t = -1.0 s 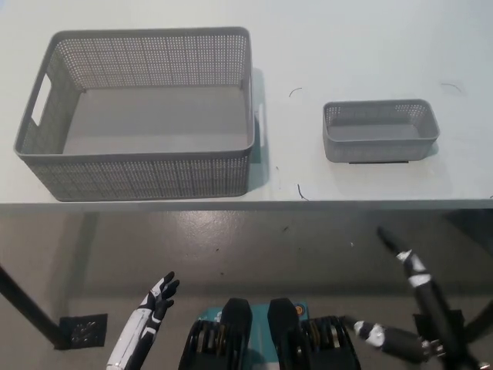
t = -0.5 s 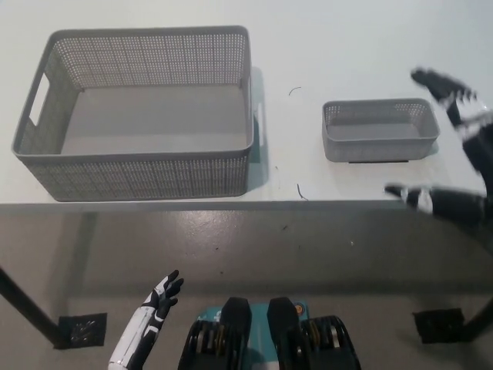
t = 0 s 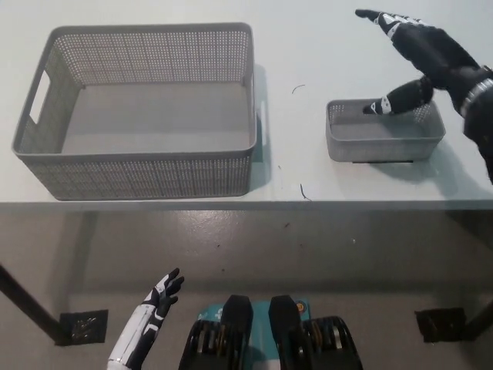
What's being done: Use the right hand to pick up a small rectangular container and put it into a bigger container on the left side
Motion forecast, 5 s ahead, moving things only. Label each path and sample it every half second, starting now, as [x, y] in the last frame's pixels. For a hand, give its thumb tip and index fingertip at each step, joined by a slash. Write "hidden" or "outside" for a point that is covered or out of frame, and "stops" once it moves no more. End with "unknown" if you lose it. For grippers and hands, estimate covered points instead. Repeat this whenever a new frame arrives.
small gray rectangular basket: [384, 129] [384, 129] [384, 129] [384, 129] [384, 129] [384, 129] [384, 123] [384, 113] [381, 109] [395, 62] hidden
left robot hand: [176, 298]/[178, 269] [173, 294]/[175, 264] [170, 292]/[173, 264] [170, 292]/[173, 264] [169, 292]/[173, 264] [170, 291]/[173, 264] [170, 291]/[173, 264] [172, 284]/[175, 257] [172, 284]/[176, 257] [172, 279]/[176, 252] [172, 277]/[175, 250]
right robot hand: [364, 110]/[356, 12] [357, 117]/[350, 47] [362, 105]/[352, 42] [386, 113]/[371, 59] [367, 129]/[350, 76] [369, 145]/[350, 94] [371, 147]/[355, 96] [376, 147]/[364, 104] [370, 144]/[364, 108] [373, 95]/[376, 57] outside

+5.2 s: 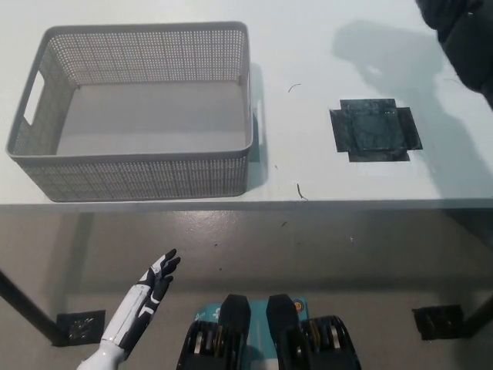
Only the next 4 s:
small gray rectangular basket: hidden hidden [126, 7] [152, 47] [142, 123] stops
left robot hand: [172, 277]/[175, 250] [173, 276]/[176, 248] [174, 275]/[178, 247] [175, 270]/[180, 243] [176, 267]/[181, 240] [176, 268]/[182, 241] [178, 274]/[183, 246] [181, 273]/[186, 245] [182, 269]/[187, 241]
right robot hand: outside outside [95, 35]/[105, 8] [133, 62]/[132, 3] [128, 70]/[128, 0] outside [332, 97]/[370, 66] [332, 287]/[361, 198] [307, 355]/[330, 248]

